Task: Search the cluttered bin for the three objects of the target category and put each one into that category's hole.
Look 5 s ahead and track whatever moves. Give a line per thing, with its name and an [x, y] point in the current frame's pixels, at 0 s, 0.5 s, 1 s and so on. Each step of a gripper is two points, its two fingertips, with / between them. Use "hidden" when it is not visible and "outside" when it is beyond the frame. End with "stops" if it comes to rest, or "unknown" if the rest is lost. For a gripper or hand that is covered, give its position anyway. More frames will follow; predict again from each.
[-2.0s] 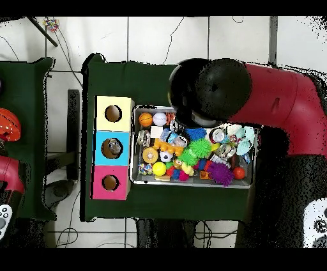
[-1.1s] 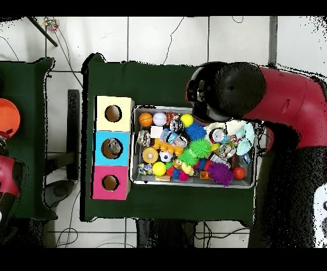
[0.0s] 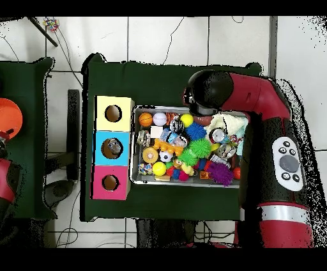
orange bowl: [2, 119] [2, 119] [2, 119] [2, 119] [2, 119] [2, 121] [0, 126] [0, 126] [4, 121] stops
gripper: [202, 100]/[202, 100] [192, 98]/[203, 99] [186, 102]/[198, 102] [168, 109]/[180, 108] [153, 113]/[165, 110] [147, 118]/[157, 114] [143, 122]/[153, 118] [140, 121]/[149, 116] [143, 120]/[153, 116] [151, 119]/[161, 115] [157, 120]/[167, 116]

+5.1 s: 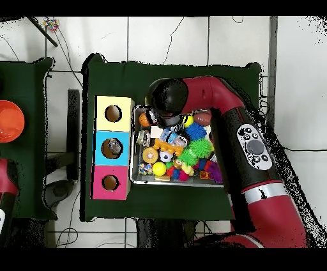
orange toy block: [168, 147] [168, 147] [168, 147] [168, 147] [166, 148] [164, 148] [161, 146] [158, 143] [155, 137] [152, 127] [151, 124]
crushed blue can: [174, 138] [174, 138] [174, 138] [174, 138] [175, 139] [174, 140] [173, 138] [173, 134] [173, 132] hidden [173, 130]
orange bowl: [4, 121] [4, 121] [4, 121] [1, 116] [4, 115] [11, 123] [9, 137] [0, 139] hidden hidden hidden
gripper: [157, 120]/[167, 116] [160, 121]/[169, 116] [172, 127]/[181, 123] [179, 133]/[187, 129] [183, 138]/[191, 134] [182, 144]/[190, 140] [172, 155]/[180, 150] [169, 160]/[176, 155] [161, 161]/[169, 155] [152, 142]/[160, 136] [144, 129]/[152, 123]

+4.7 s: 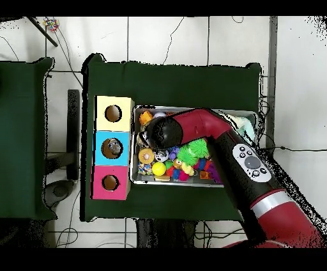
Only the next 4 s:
gripper: [148, 135]/[156, 129] [144, 124]/[152, 118] [147, 112]/[155, 106] [153, 114]/[161, 108] [159, 122]/[167, 117] [165, 124]/[173, 119] [172, 126]/[180, 121] [173, 129]/[181, 124] [172, 134]/[179, 128]

